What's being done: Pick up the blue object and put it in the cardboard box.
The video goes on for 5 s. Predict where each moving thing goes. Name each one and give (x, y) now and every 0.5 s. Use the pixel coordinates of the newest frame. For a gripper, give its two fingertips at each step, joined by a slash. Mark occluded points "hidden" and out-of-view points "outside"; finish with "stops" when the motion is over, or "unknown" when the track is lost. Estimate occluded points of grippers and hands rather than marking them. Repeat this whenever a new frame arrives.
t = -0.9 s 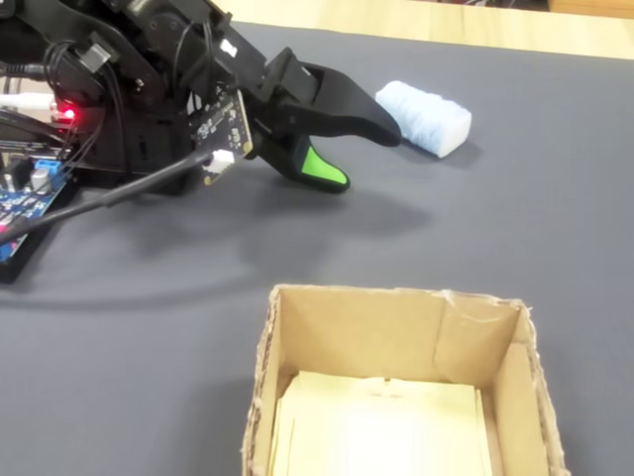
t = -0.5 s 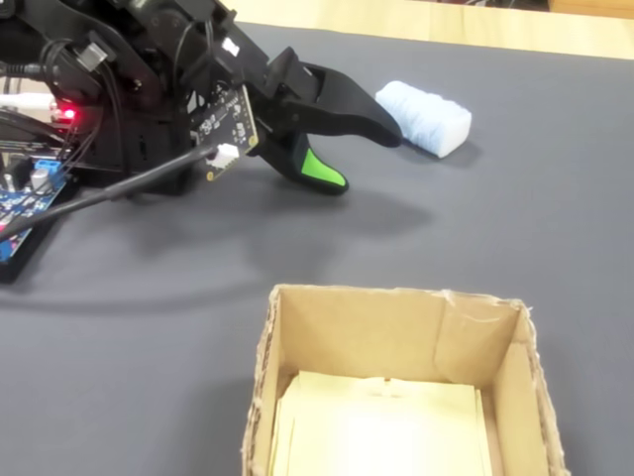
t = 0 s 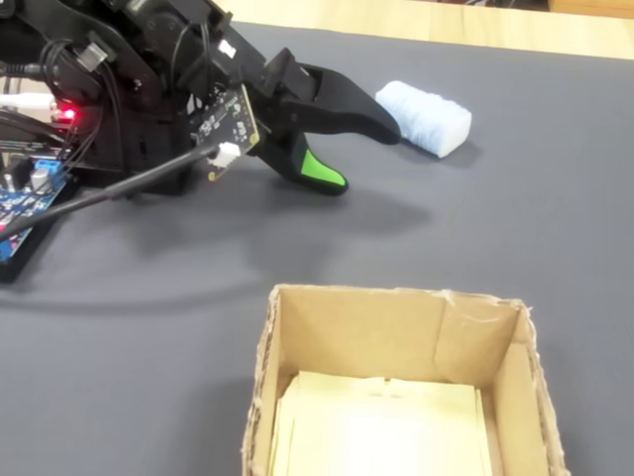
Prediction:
light blue yarn spool: (423, 118) (423, 118) (423, 118) (423, 118) (423, 118) (435, 119) (453, 114) (439, 125) (416, 165) (414, 239) (422, 327)
black gripper with green pads: (397, 138)/(346, 186) (398, 131)/(346, 186) (388, 107)/(348, 178) (377, 104)/(337, 166) (410, 100)/(373, 148) (444, 104)/(411, 142) (474, 104)/(436, 143) (468, 115)/(429, 150) (440, 167)/(408, 182) (438, 175)/(407, 194) (455, 140)/(419, 184)

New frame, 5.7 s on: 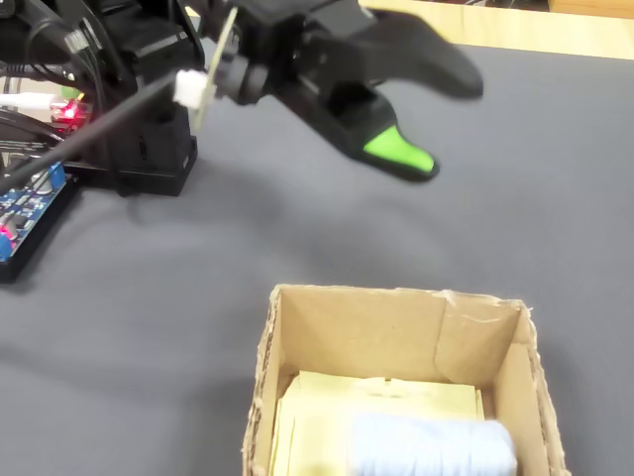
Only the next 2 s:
black gripper with green pads: (478, 91)/(435, 171) (425, 119)/(379, 182) (408, 132)/(360, 189) (401, 142)/(350, 196) (397, 148)/(344, 199)

